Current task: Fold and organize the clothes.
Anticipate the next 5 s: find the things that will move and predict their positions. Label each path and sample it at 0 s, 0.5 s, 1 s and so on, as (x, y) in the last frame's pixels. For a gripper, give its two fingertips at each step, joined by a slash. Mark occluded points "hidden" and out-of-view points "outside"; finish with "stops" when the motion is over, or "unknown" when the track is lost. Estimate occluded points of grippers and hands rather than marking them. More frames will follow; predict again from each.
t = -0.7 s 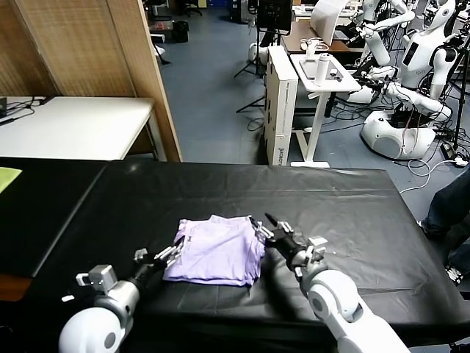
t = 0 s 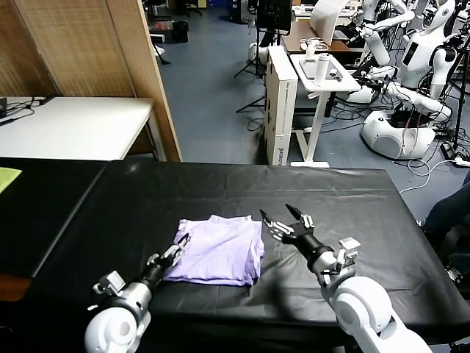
folded purple shirt: (217, 251) (212, 250) (207, 249) (153, 239) (136, 227) (153, 231) (183, 248) (189, 252) (201, 249) (216, 246) (231, 243)
robot's left gripper: (169, 239)/(188, 230) (174, 245)/(192, 235) (181, 240)/(184, 238) (142, 223)/(145, 222) (80, 199)/(84, 199) (152, 207)/(155, 207) (215, 231)/(226, 230) (180, 219)/(208, 218) (164, 219)/(192, 217) (162, 218)/(190, 215) (154, 212)/(183, 209)
robot's right gripper: (285, 203)/(259, 207) (287, 203)/(261, 208) (288, 203)/(261, 209) (296, 204)/(269, 209) (295, 207)/(268, 212) (302, 212)/(274, 216) (293, 223)/(266, 227) (250, 244)/(227, 244) (231, 255)/(223, 255) (261, 239)/(259, 239) (293, 226)/(268, 231)

